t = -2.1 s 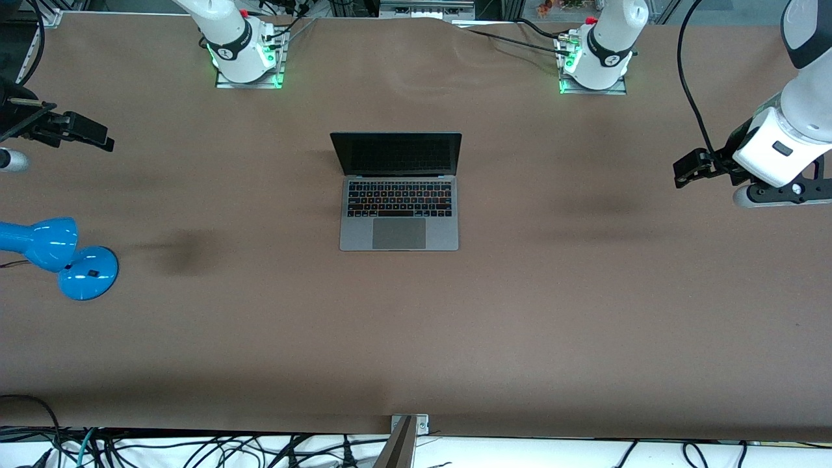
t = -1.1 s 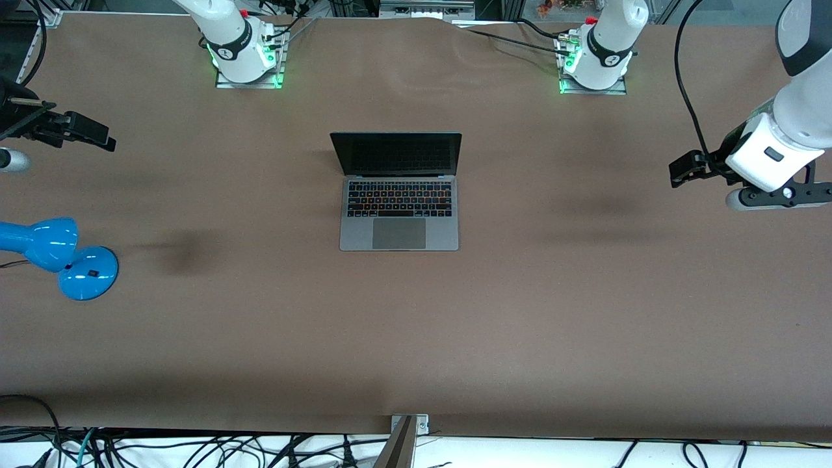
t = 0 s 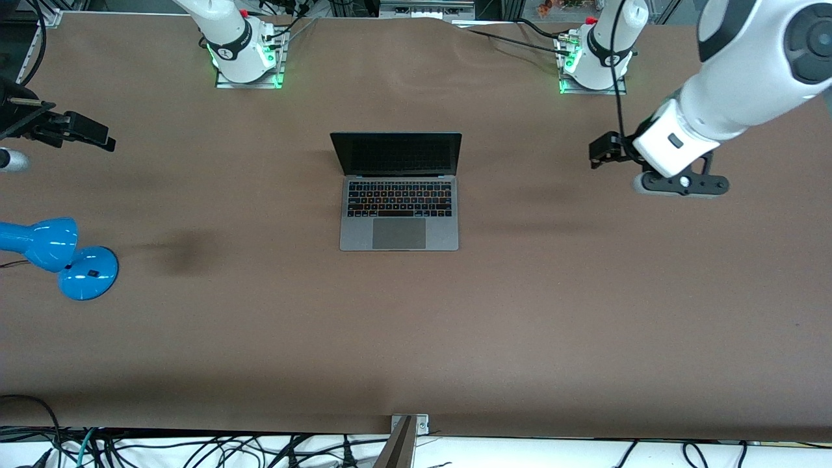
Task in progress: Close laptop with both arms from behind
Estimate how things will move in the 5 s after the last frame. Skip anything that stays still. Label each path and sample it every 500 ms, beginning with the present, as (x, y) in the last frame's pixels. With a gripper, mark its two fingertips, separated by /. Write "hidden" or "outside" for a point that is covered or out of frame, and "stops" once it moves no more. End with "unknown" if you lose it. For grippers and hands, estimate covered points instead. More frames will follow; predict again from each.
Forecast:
grey laptop: (398, 190) (398, 190) (398, 190) (398, 190) (398, 190) (398, 190) (398, 191) (398, 192) (398, 203) (399, 210) (399, 212)
robot's left gripper: (594, 164)/(642, 168) (531, 151)/(578, 151) (500, 141)/(545, 140) (486, 127)/(530, 124) (453, 103)/(490, 101) (454, 101)/(459, 101) (455, 104)/(455, 104) (448, 121)/(449, 121) (445, 142)/(445, 142) (451, 167)/(451, 167) (450, 183)/(450, 183)
robot's right gripper: (63, 143)/(111, 147) (63, 143)/(111, 147) (81, 137)/(127, 138) (162, 127)/(207, 118) (265, 121)/(308, 117) (316, 107)/(343, 105) (340, 119)/(341, 119) (348, 134)/(348, 134) (347, 155)/(347, 155) (342, 179)/(343, 179) (345, 206)/(345, 206)

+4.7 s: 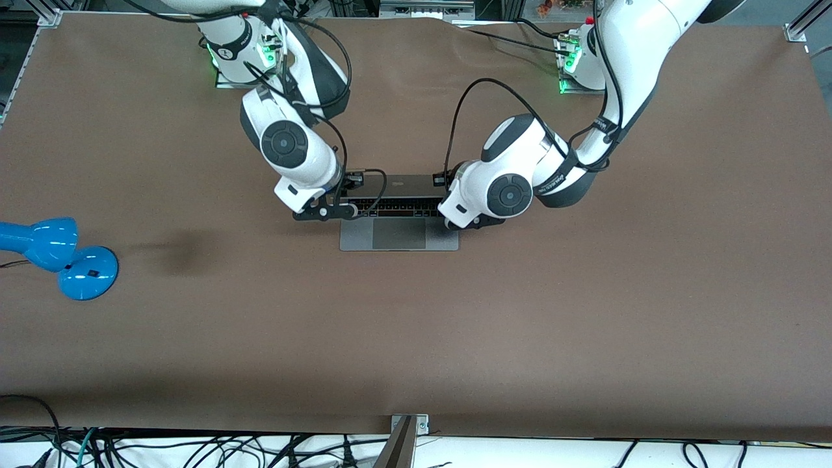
robot's left gripper: (450, 174)/(450, 174) (449, 189)/(449, 189) (446, 207)/(446, 207) (444, 214)/(445, 214) (441, 217)/(446, 215) (454, 224)/(484, 219) (483, 190)/(524, 188) (573, 173)/(618, 172) (643, 169)/(690, 171) (644, 176)/(693, 180) (641, 178)/(691, 183)
robot's right gripper: (343, 190)/(343, 190) (346, 214)/(346, 214) (345, 224)/(345, 224) (348, 233)/(349, 233) (344, 241)/(353, 240) (271, 236)/(308, 234) (179, 218)/(222, 215) (122, 200)/(169, 199) (38, 181)/(90, 185) (37, 147)/(86, 150) (52, 149)/(103, 150)

